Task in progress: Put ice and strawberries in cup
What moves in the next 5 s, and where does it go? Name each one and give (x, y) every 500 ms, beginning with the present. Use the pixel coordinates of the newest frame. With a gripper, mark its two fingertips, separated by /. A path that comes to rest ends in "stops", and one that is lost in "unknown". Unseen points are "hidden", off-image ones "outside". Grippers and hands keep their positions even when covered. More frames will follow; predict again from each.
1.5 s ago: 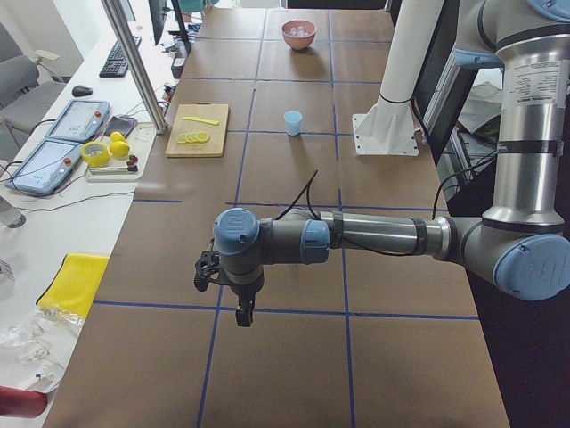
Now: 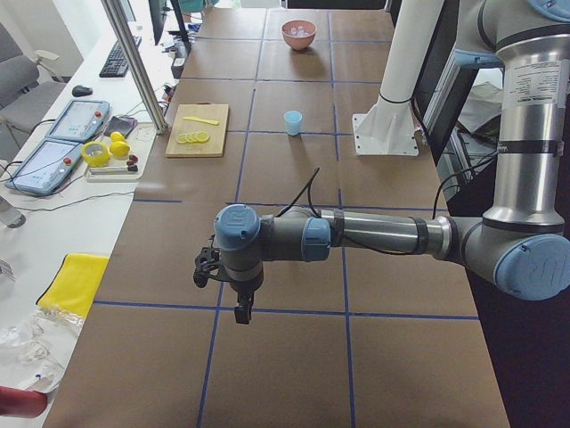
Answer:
right gripper: outside outside outside (290, 18)/(290, 17) (292, 24)/(292, 23) (293, 28)/(293, 27) (293, 30)/(293, 29) stops

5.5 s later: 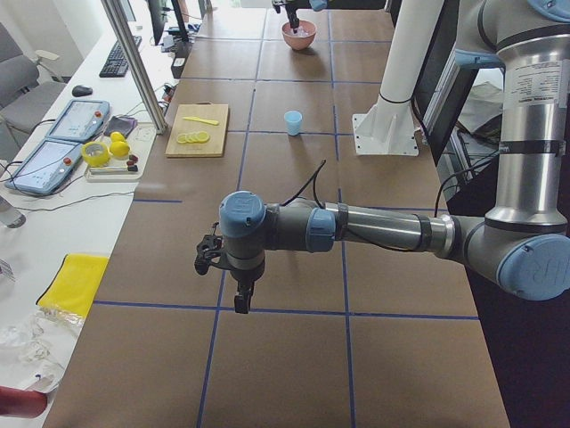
clear ice cube: (295, 33) (292, 30) (285, 22) (276, 14) (273, 38) (278, 70) (289, 92) hidden hidden hidden hidden
right gripper: (296, 33)/(296, 32) (292, 30)/(292, 29) (285, 22)/(285, 21) (276, 14)/(276, 13) (273, 38)/(273, 37) (278, 70)/(278, 68) (289, 92)/(289, 90) (293, 102)/(293, 101) (294, 108)/(294, 106) (295, 113)/(295, 111) (291, 106)/(291, 104)

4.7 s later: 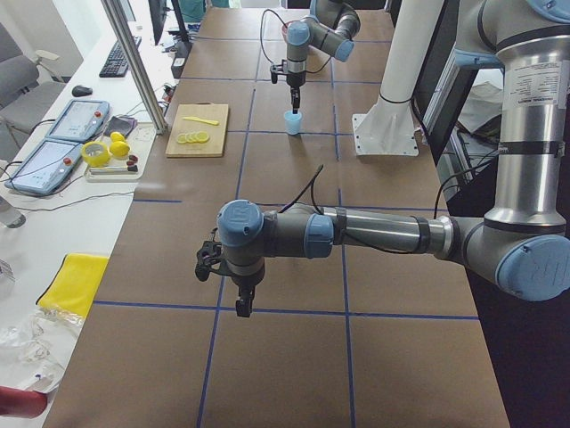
left gripper: (243, 317)/(244, 314) (242, 316)/(243, 313) (241, 315)/(242, 312) (240, 311)/(241, 308) (240, 307)/(241, 304) (240, 303)/(241, 300) (241, 301)/(242, 298) (241, 299)/(242, 296) stops
right gripper: (295, 115)/(295, 113) (289, 100)/(289, 98) (286, 73)/(286, 72) (289, 53)/(289, 51) (293, 40)/(293, 38) (296, 27)/(296, 26) (296, 30)/(296, 29) (297, 33)/(297, 32) stops

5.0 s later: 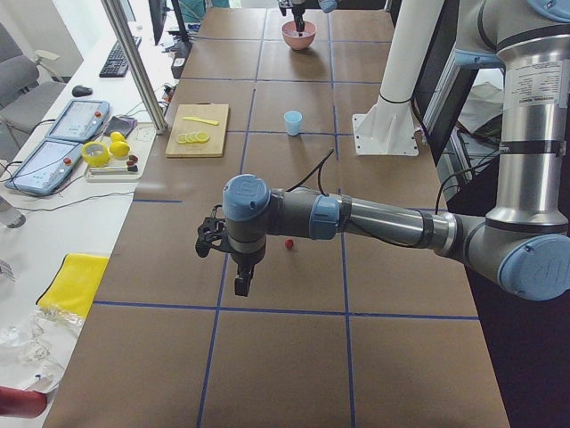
right gripper: (300, 37)/(300, 36) (301, 37)/(301, 36) (302, 36)/(302, 35) (301, 32)/(301, 31) (299, 30)/(299, 29) (293, 43)/(293, 42) (287, 56)/(287, 55) (282, 71)/(282, 69) (288, 102)/(288, 100) (292, 111)/(292, 110) (293, 112)/(293, 110)

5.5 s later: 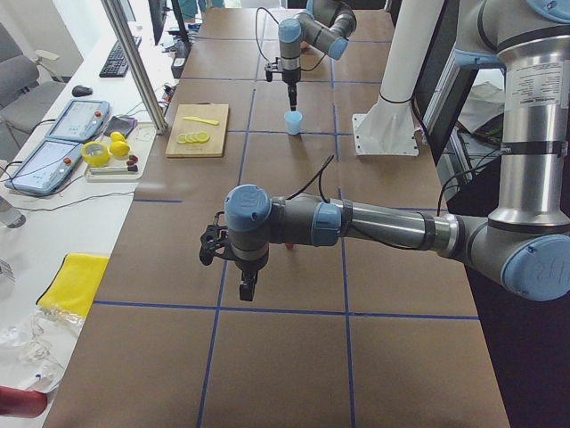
right gripper: (293, 111)/(293, 109) (291, 78)/(291, 76) (292, 50)/(292, 49) (294, 30)/(294, 29) (297, 28)/(297, 27) (300, 25)/(300, 25) (302, 27)/(302, 26) stops

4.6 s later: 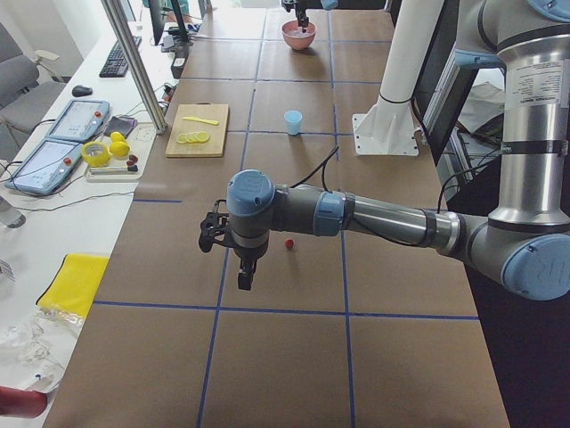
right gripper: (304, 33)/(304, 32) (302, 31)/(302, 30) (300, 27)/(300, 26) (290, 38)/(290, 37) (279, 54)/(279, 52) (283, 80)/(283, 78) (287, 95)/(287, 93) (291, 105)/(291, 104) (293, 114)/(293, 112) (295, 114)/(295, 112) (288, 96)/(288, 94)

